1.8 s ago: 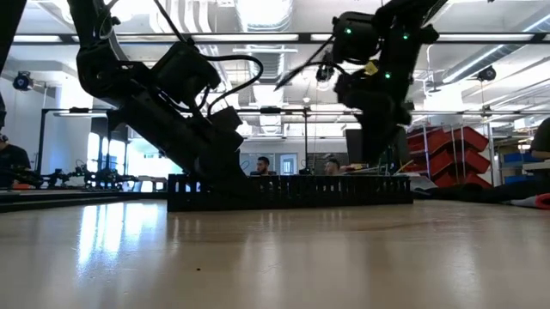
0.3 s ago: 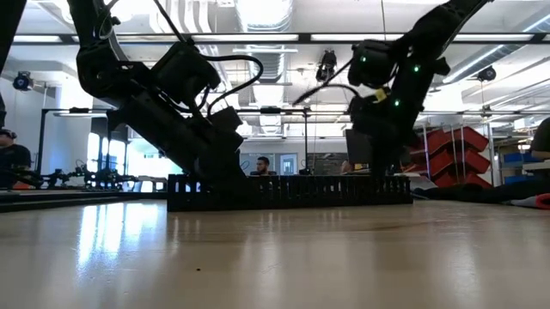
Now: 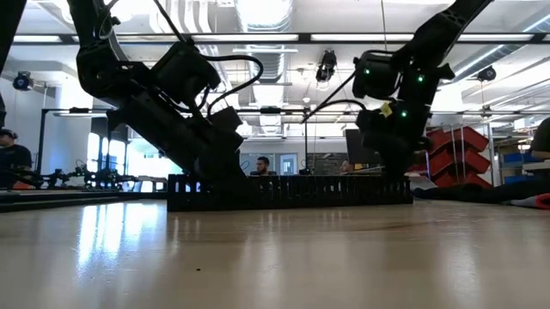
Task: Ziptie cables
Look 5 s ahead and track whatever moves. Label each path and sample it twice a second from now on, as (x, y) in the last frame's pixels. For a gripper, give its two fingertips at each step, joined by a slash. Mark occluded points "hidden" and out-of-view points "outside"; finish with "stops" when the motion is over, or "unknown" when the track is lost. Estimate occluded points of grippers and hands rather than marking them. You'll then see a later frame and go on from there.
left gripper: (249, 199)/(254, 196) (249, 199)/(254, 196) (249, 199)/(254, 196) (249, 199)/(254, 196) (243, 196)/(250, 192) (231, 188)/(240, 184) (160, 155)/(180, 154) (123, 171)/(149, 173) (115, 198)/(135, 198) (120, 201)/(138, 199) (131, 196)/(148, 194)
right gripper: (389, 186)/(394, 187) (394, 189)/(400, 190) (397, 190)/(402, 191) (397, 190)/(403, 191) (389, 172)/(394, 174) (372, 134)/(376, 137) (355, 131)/(359, 137) (354, 129)/(357, 135) (357, 135)/(359, 141) stops

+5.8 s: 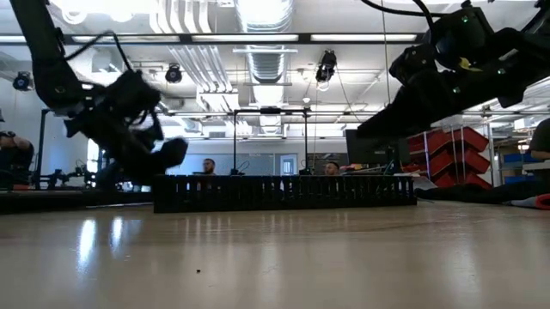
long black duct cover: (79, 203) (99, 205) (107, 206) (116, 205) (122, 205) (122, 205) (121, 198) (124, 200) (127, 204) stops
left gripper: (148, 187)/(163, 185) (170, 158)/(188, 158) (172, 173)/(194, 172) (171, 197)/(195, 194) (174, 201)/(197, 199) (173, 202)/(194, 199) (170, 197)/(191, 195) (180, 140)/(203, 140) (187, 137)/(211, 137) (187, 183)/(211, 180) (191, 191)/(211, 189)
right gripper: (356, 131)/(358, 137) (346, 139)/(347, 147) (339, 142)/(340, 150) (336, 140)/(337, 149) (336, 143)/(337, 152) (337, 146)/(338, 155) (335, 128)/(335, 138) (334, 113)/(333, 125) stops

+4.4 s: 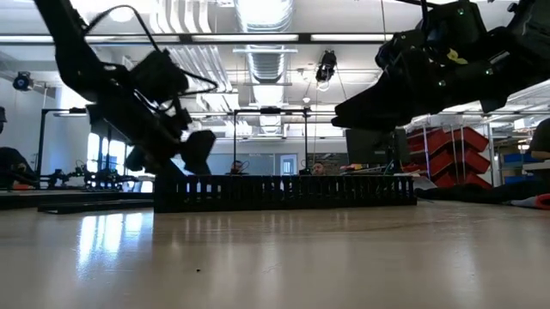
long black duct cover: (127, 204) (127, 204) (127, 204) (133, 190) (143, 165) (156, 128) (182, 68) (207, 43) (227, 24) stops
left gripper: (187, 181)/(211, 179) (190, 189)/(211, 187) (194, 198)/(211, 196) (201, 186)/(215, 184) (209, 162)/(223, 158) (219, 117)/(232, 111) (229, 51)/(239, 41) outside outside outside outside
right gripper: (333, 112)/(332, 124) (334, 114)/(333, 126) (336, 117)/(334, 129) (333, 113)/(332, 126) (329, 106)/(327, 119) (323, 84)/(322, 99) (319, 39)/(315, 59) outside outside outside outside

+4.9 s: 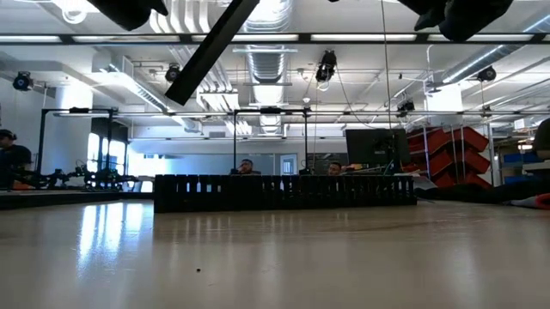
black slotted cable duct: (286, 192) (287, 192) (288, 192) (295, 192) (301, 192) (302, 191) (293, 191) (283, 191) (268, 189) (247, 190) (234, 191)
long black duct cover: (228, 22) (248, 38) (298, 73) (342, 73) (385, 72) (411, 80) (416, 119) (413, 155) (408, 165) (405, 161) (397, 167)
left gripper: outside outside (278, 36)/(290, 8) (294, 100)/(304, 81) (311, 163)/(318, 155) (295, 193)/(301, 190) (272, 197)/(278, 194) (262, 197)/(268, 194) (249, 195)/(255, 191) (231, 195)/(237, 192) (219, 197)/(225, 193)
right gripper: outside outside outside outside (368, 22)/(377, 20) (377, 46)/(391, 45) (384, 107)/(402, 111) (382, 151)/(404, 160) (373, 162)/(395, 173) (368, 156)/(389, 166) (351, 162)/(374, 172)

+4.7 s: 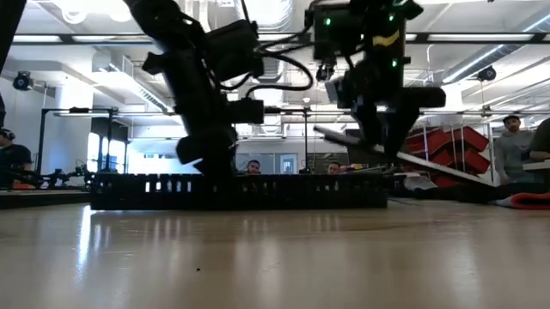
black slotted cable duct: (239, 191) (230, 191) (222, 191) (215, 191) (216, 191) (221, 191) (226, 190) (228, 191) (240, 191) (264, 192) (269, 192)
long black duct cover: (404, 157) (392, 174) (379, 191) (370, 204) (370, 205) (388, 171) (411, 129) (407, 155) (420, 165) (437, 138) (447, 122)
left gripper: (223, 197)/(229, 193) (217, 197)/(223, 193) (212, 197)/(218, 194) (209, 197)/(215, 194) (213, 197)/(219, 194) (220, 197)/(226, 193) (228, 196)/(234, 192) (226, 197)/(232, 193) (243, 179)/(249, 177) (272, 151)/(277, 148) (331, 164)/(335, 159)
right gripper: (369, 151)/(389, 160) (339, 169)/(364, 180) (309, 187)/(340, 199) (283, 202)/(317, 214) (276, 206)/(301, 217) (292, 177)/(311, 188) (314, 140)/(329, 149) (317, 163)/(333, 173) (319, 164)/(335, 174) (332, 130)/(343, 141) (343, 109)/(349, 120)

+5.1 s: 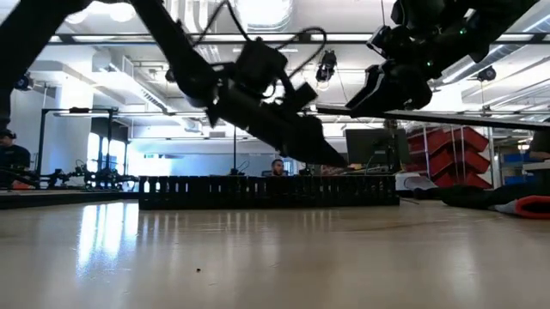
black slotted cable duct: (269, 192) (266, 192) (262, 191) (258, 191) (259, 191) (261, 191) (256, 191) (251, 191) (241, 191) (232, 191) (231, 191)
long black duct cover: (449, 119) (452, 134) (454, 148) (446, 165) (447, 156) (452, 141) (446, 146) (439, 154) (431, 165) (426, 172) (423, 173)
left gripper: (344, 168)/(348, 164) (326, 184)/(330, 181) (309, 198)/(315, 194) (301, 198)/(306, 195) (295, 199)/(301, 196) (291, 200)/(297, 196) (289, 200)/(295, 196) (287, 199)/(293, 196) (281, 199)/(287, 196) (273, 199)/(279, 196) (273, 199)/(279, 196)
right gripper: (345, 106)/(351, 117) (350, 133)/(360, 142) (352, 156)/(366, 165) (344, 165)/(359, 173) (345, 162)/(356, 172) (349, 155)/(355, 167) (345, 158)/(351, 169) (338, 163)/(347, 173) (331, 168)/(341, 177) (326, 170)/(336, 179) (323, 171)/(333, 180)

